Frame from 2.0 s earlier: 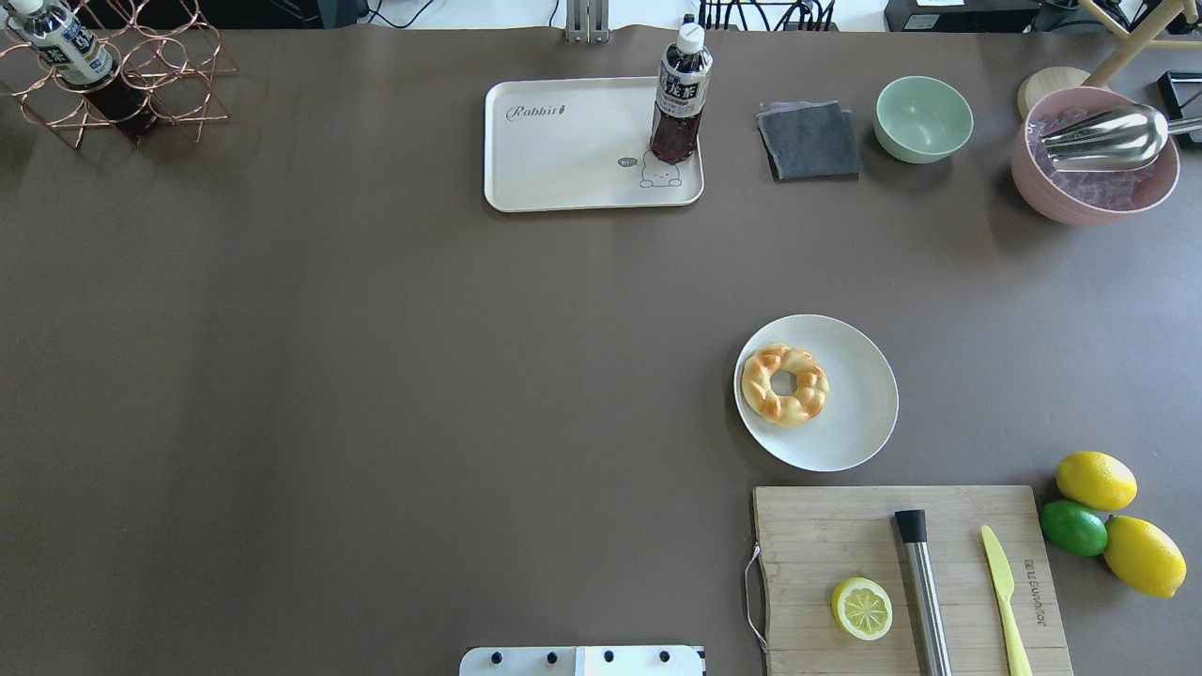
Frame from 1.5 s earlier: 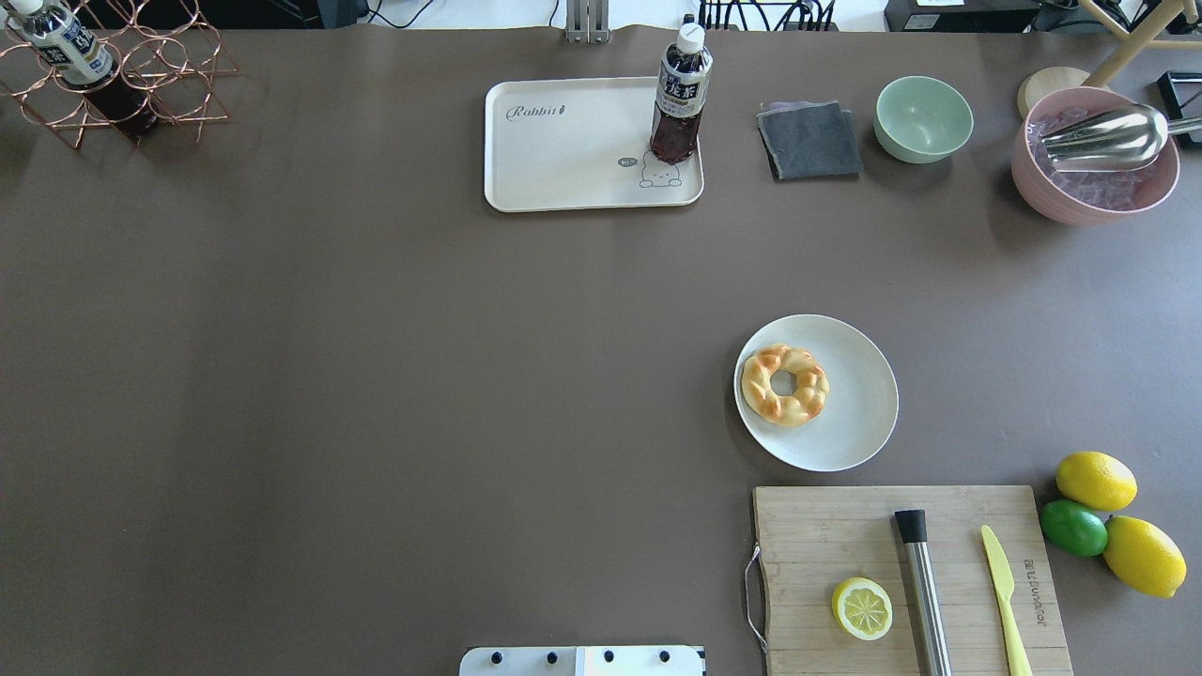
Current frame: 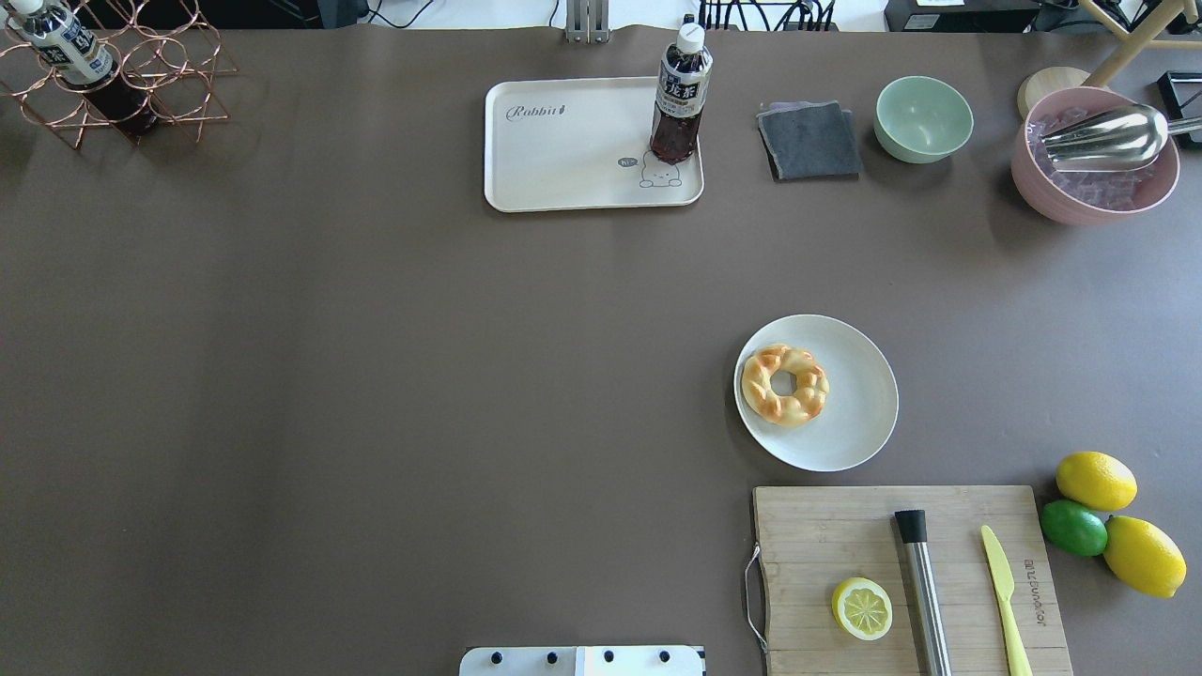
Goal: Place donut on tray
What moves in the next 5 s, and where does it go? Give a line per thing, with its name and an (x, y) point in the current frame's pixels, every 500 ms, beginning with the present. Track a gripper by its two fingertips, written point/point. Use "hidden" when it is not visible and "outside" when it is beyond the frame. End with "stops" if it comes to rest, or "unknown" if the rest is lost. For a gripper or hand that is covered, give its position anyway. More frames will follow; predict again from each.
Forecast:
white round plate: (815, 392) (815, 392) (815, 392) (815, 392) (815, 392) (815, 392) (815, 392) (815, 392) (815, 392) (809, 392) (776, 375)
golden braided donut: (785, 385) (785, 385) (785, 385) (785, 385) (785, 385) (785, 385) (785, 385) (785, 385) (785, 385) (779, 386) (747, 373)
right gripper: outside outside outside outside outside outside (1076, 241)/(1146, 248) (927, 310)/(994, 324) (869, 369)/(922, 380) (869, 390)/(890, 396) (846, 367)/(853, 374)

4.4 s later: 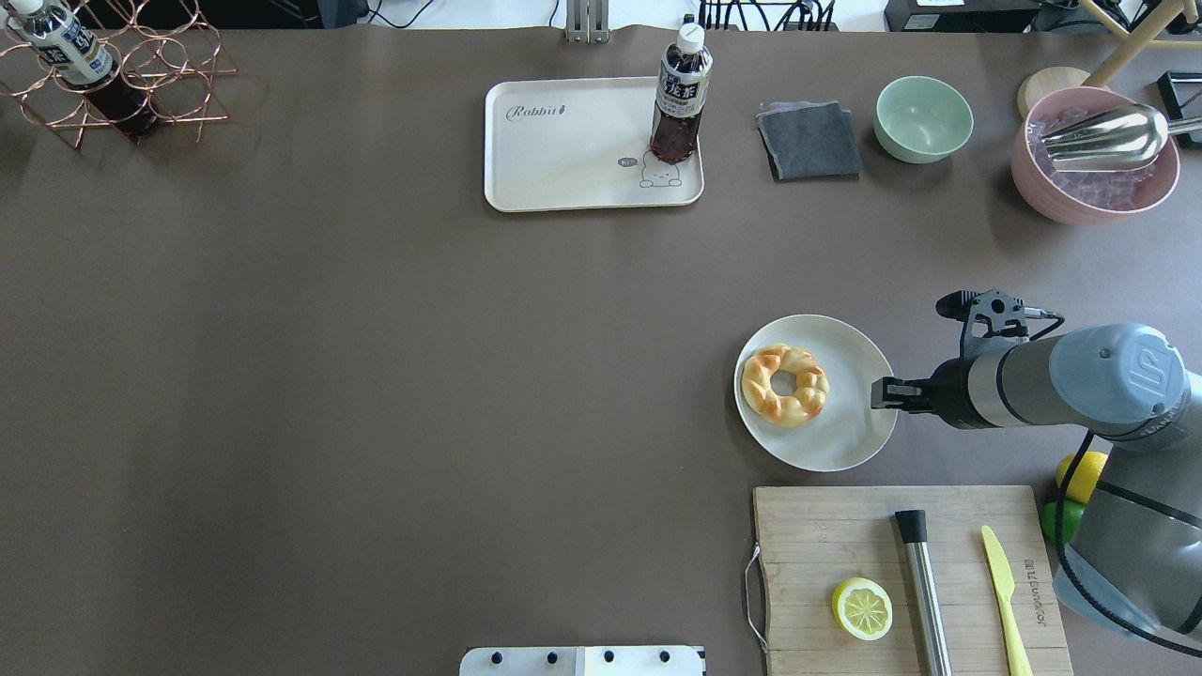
white round plate: (815, 392) (795, 391) (722, 330) (589, 281) (437, 275) (379, 289) (357, 293) (350, 294) (342, 292) (358, 274) (380, 257)
golden braided donut: (785, 385) (765, 388) (694, 327) (564, 273) (422, 260) (365, 272) (344, 276) (336, 276) (328, 272) (348, 253) (373, 239)
left gripper: outside outside outside outside (114, 212)/(60, 242) (197, 246)/(138, 280) (233, 267)/(186, 297) (250, 282)/(222, 306) (264, 298)/(255, 312) (282, 293)/(277, 299) (310, 281)/(304, 287)
right gripper: (871, 392)/(898, 398) (864, 384)/(873, 389) (792, 319)/(798, 328) (646, 267)/(655, 280) (473, 267)/(486, 280) (417, 283)/(430, 296) (397, 288)/(410, 301) (390, 289)/(403, 302) (382, 287)/(395, 301) (393, 272)/(409, 288) (410, 258)/(430, 278)

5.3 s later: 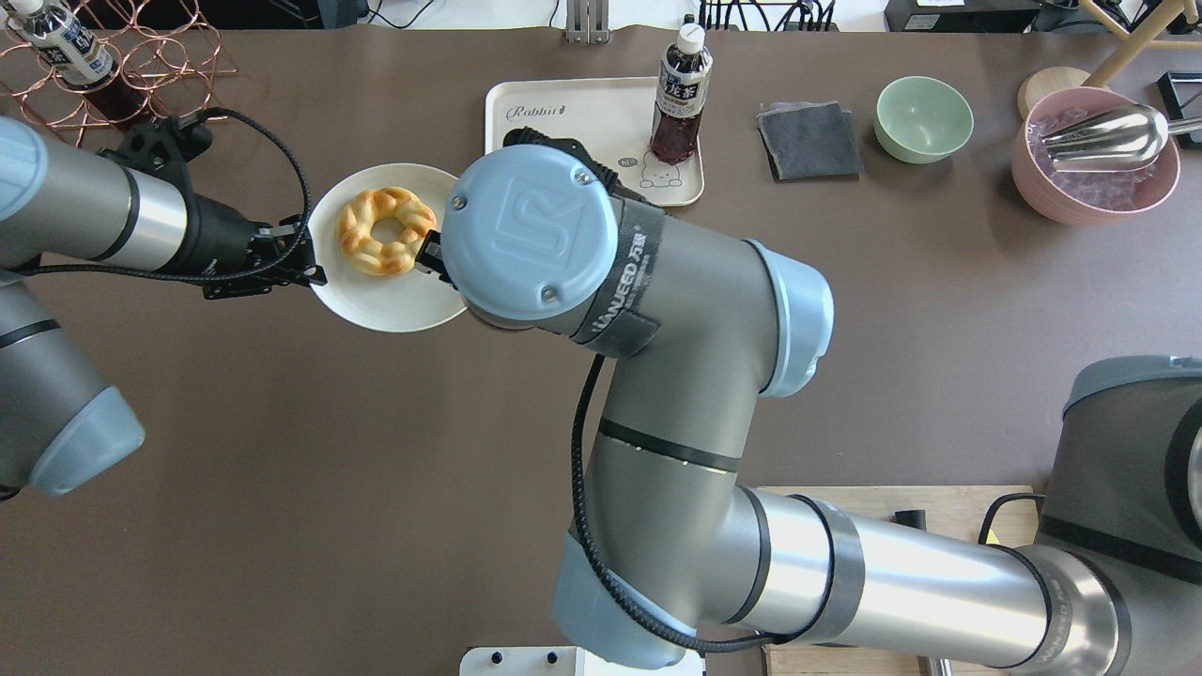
white round plate: (393, 248) (457, 187) (492, 113) (538, 97) (559, 108) (562, 129) stops
golden braided donut: (387, 231) (437, 178) (473, 111) (521, 94) (543, 103) (547, 122) stops
left gripper: (325, 274)/(319, 280) (394, 226)/(387, 232) (452, 156)/(446, 162) (501, 140)/(495, 146) (499, 134)/(495, 148) (463, 128)/(461, 158) outside outside outside outside outside
right gripper: (419, 250)/(441, 272) (552, 184)/(603, 210) (834, 140)/(881, 156) (1022, 147)/(1066, 158) outside outside outside outside outside outside outside

